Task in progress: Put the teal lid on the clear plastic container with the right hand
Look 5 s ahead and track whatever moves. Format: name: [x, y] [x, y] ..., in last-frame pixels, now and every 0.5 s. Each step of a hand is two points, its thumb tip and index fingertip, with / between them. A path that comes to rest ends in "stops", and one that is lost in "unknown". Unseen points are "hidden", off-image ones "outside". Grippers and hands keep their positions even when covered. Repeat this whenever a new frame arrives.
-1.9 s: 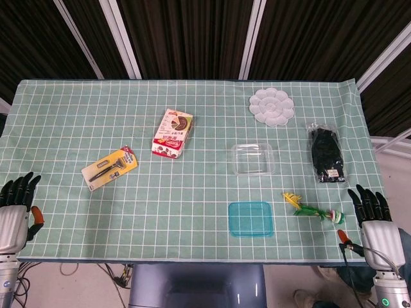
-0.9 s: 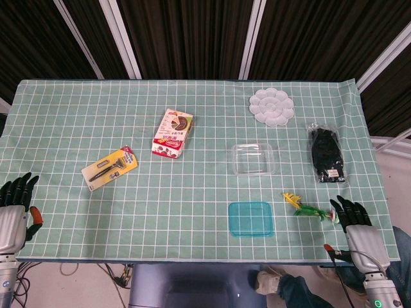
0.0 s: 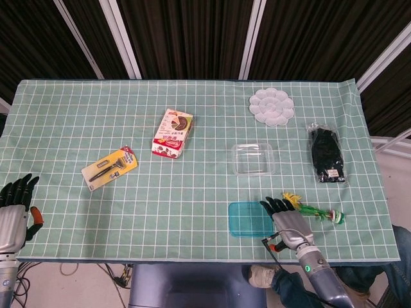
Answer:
teal plastic lid: [250, 219] [250, 219] [250, 219] [250, 219] [250, 219] [250, 219] [250, 219] [250, 218] [249, 216] [248, 214] [250, 202]
right robot hand: [270, 246]/[261, 201] [258, 245]/[248, 201] [253, 242]/[245, 200] [250, 240]/[243, 199] [249, 239]/[243, 197] [249, 238]/[243, 197] [249, 239]/[243, 197] [248, 238]/[242, 197] [248, 237]/[242, 196] [246, 235]/[240, 193] [248, 224]/[243, 180]

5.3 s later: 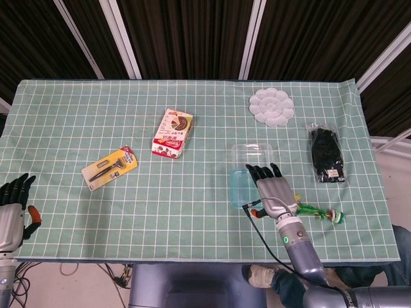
teal plastic lid: [254, 188] [256, 166] [256, 155] [251, 154] [251, 156] [252, 157] [253, 158] [254, 161] [255, 162] stops
left robot hand: [30, 206]/[35, 176] [27, 204]/[30, 174] [23, 202]/[26, 173] [21, 202]/[23, 172] stops
right robot hand: [252, 211]/[247, 165] [256, 187]/[250, 144] [256, 173]/[248, 133] [250, 172]/[241, 133] [252, 175]/[242, 136] [252, 175]/[242, 137] [253, 176]/[243, 137] [254, 178]/[245, 139] [256, 180]/[246, 142] [259, 181]/[249, 143] [254, 177]/[247, 148]

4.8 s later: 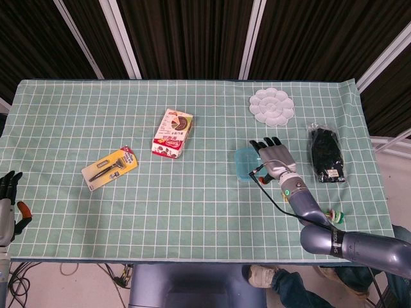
right robot hand: [259, 179]/[250, 141] [247, 174]/[243, 158] [242, 172]/[241, 164] [244, 174]/[243, 168] [245, 176]/[245, 171] [249, 169]/[250, 165] [259, 153]/[261, 148] [266, 148]/[268, 145] [268, 150]/[269, 147] [270, 153]/[271, 150] [272, 160]/[273, 156]

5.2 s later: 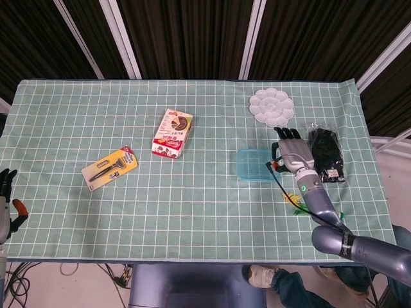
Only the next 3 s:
right robot hand: [274, 162]/[274, 158] [271, 174]/[272, 170] [272, 177]/[272, 173] stops

